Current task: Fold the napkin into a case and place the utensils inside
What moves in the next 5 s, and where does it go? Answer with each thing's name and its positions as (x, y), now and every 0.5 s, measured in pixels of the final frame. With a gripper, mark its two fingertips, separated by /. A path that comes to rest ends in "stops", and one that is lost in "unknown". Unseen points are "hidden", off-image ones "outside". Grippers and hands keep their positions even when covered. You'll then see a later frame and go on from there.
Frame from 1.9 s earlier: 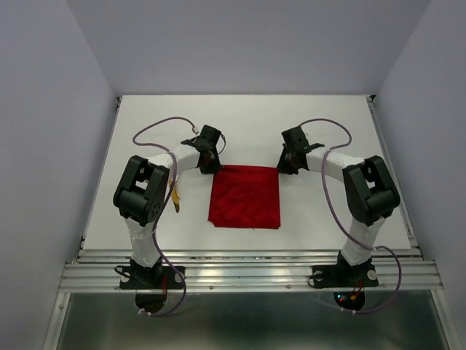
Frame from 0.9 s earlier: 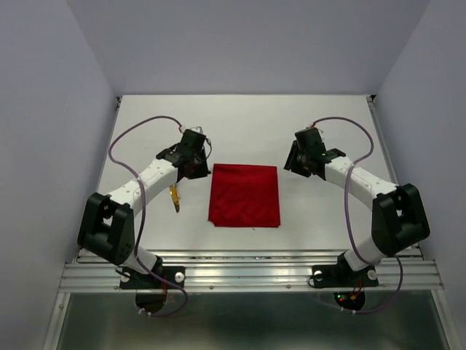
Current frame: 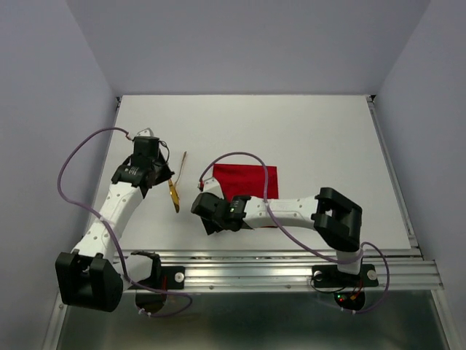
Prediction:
robot's left gripper: (168, 174)/(168, 174) (166, 177)/(166, 177) (168, 179)/(168, 179) (169, 179)/(169, 179) (170, 180)/(170, 180) (171, 179)/(171, 179) (173, 180)/(173, 180) stops
robot's right gripper: (210, 222)/(222, 217) (211, 221)/(219, 217) (217, 218)/(217, 218) (217, 214)/(217, 214) (224, 198)/(224, 198) (241, 181)/(241, 181) (248, 172)/(248, 172) (258, 171)/(258, 171) (267, 169)/(267, 169) stops

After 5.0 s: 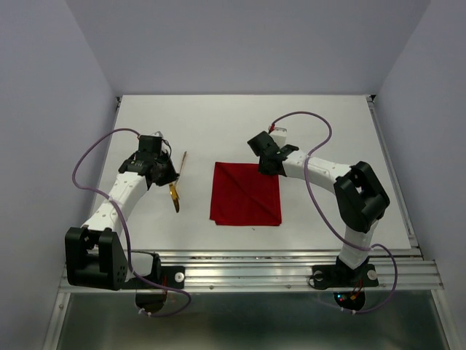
robot's left gripper: (177, 178)/(177, 178) (186, 177)/(191, 175) (219, 172)/(219, 172) (225, 169)/(225, 169) (225, 168)/(225, 168) (223, 171)/(223, 171) (225, 171)/(225, 171) stops
robot's right gripper: (269, 168)/(269, 168) (268, 165)/(280, 166) (274, 176)/(277, 177) (266, 193)/(268, 194) (266, 208)/(268, 208) (274, 206)/(276, 206) (273, 204)/(275, 204) (289, 210)/(289, 210) (282, 213)/(282, 213) (282, 212)/(282, 212) (274, 204)/(274, 204)

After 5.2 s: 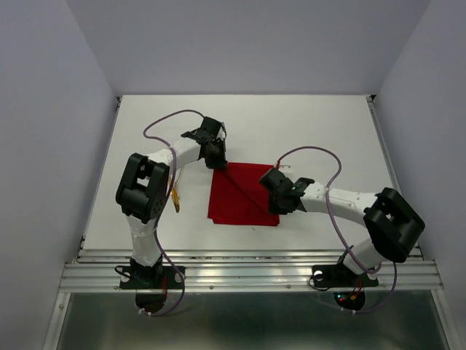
robot's left gripper: (227, 169)/(227, 169) (226, 170)/(226, 170) (227, 168)/(227, 168) (222, 164)/(222, 164) (220, 161)/(220, 161) (217, 162)/(217, 162) (218, 165)/(218, 165) (219, 165)/(219, 165) (226, 164)/(226, 164) (224, 159)/(224, 159) (225, 165)/(225, 165)
robot's right gripper: (273, 210)/(273, 210) (270, 202)/(270, 202) (264, 206)/(264, 206) (249, 189)/(249, 189) (247, 191)/(247, 191) (255, 188)/(255, 188) (267, 204)/(267, 204) (262, 198)/(262, 198) (253, 199)/(253, 199) (270, 205)/(270, 205) (275, 207)/(275, 207)

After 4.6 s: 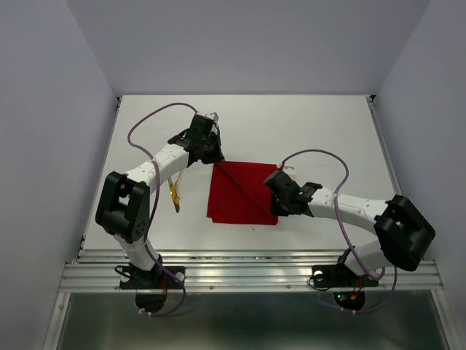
red napkin: (242, 193) (242, 193) (242, 193) (242, 193) (242, 193) (235, 190) stops
robot's left gripper: (224, 160)/(224, 160) (225, 165)/(225, 165) (225, 164)/(225, 164) (225, 166)/(225, 166) (224, 165)/(224, 165) (220, 166)/(224, 166) (234, 181)/(250, 183) (252, 202)/(266, 206) (248, 207)/(260, 211) (250, 210)/(259, 213) (254, 211)/(258, 213)
robot's right gripper: (272, 210)/(272, 210) (275, 205)/(275, 205) (275, 217)/(275, 217) (285, 210)/(285, 210) (279, 213)/(279, 213) (263, 208)/(264, 208) (295, 191)/(312, 198) stops

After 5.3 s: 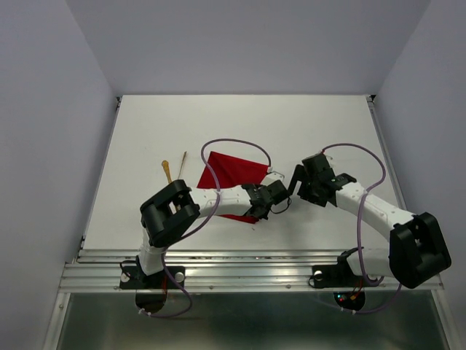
red napkin: (232, 188) (229, 187) (236, 188) (236, 189) (236, 189) (237, 190) (238, 193) (239, 193) (240, 193) stops
robot's left gripper: (257, 211)/(257, 211) (253, 206)/(253, 206) (254, 205)/(254, 205) (253, 207)/(253, 207) (253, 207)/(253, 207) (253, 208)/(253, 208) (245, 206)/(258, 213) (261, 213)/(272, 220) (258, 214)/(265, 217) (255, 213)/(267, 219) (264, 216)/(264, 216)
robot's right gripper: (290, 191)/(310, 199) (270, 186)/(287, 194) (257, 181)/(269, 190) (263, 179)/(276, 190) (259, 181)/(271, 192) (261, 183)/(263, 185) (264, 185)/(264, 185) (264, 183)/(264, 183) stops

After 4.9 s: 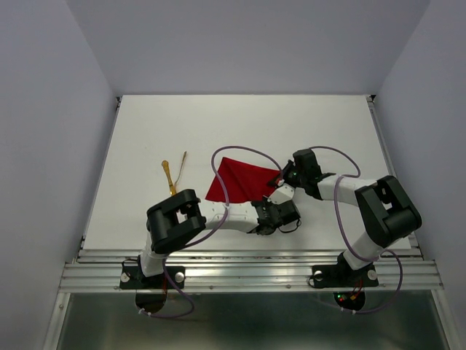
red napkin: (243, 195) (252, 194) (286, 193) (335, 188) (339, 180) (321, 171) (302, 162) (305, 172) (310, 186) (316, 200) (305, 200)
robot's left gripper: (264, 216)/(264, 216) (266, 215)/(266, 215) (288, 204)/(288, 204) (325, 205)/(325, 205) (351, 210)/(351, 210) (301, 193)/(301, 193) (302, 181)/(302, 181) (323, 201)/(323, 201) (356, 226)/(356, 226) (311, 207)/(311, 207) (274, 202)/(274, 202)
robot's right gripper: (267, 184)/(267, 184) (274, 184)/(274, 184) (297, 167)/(297, 167) (352, 172)/(352, 172) (371, 168)/(371, 168) (314, 154)/(314, 154) (313, 139)/(313, 139) (338, 159)/(338, 159) (366, 177)/(366, 177) (323, 168)/(323, 168) (280, 167)/(280, 167)

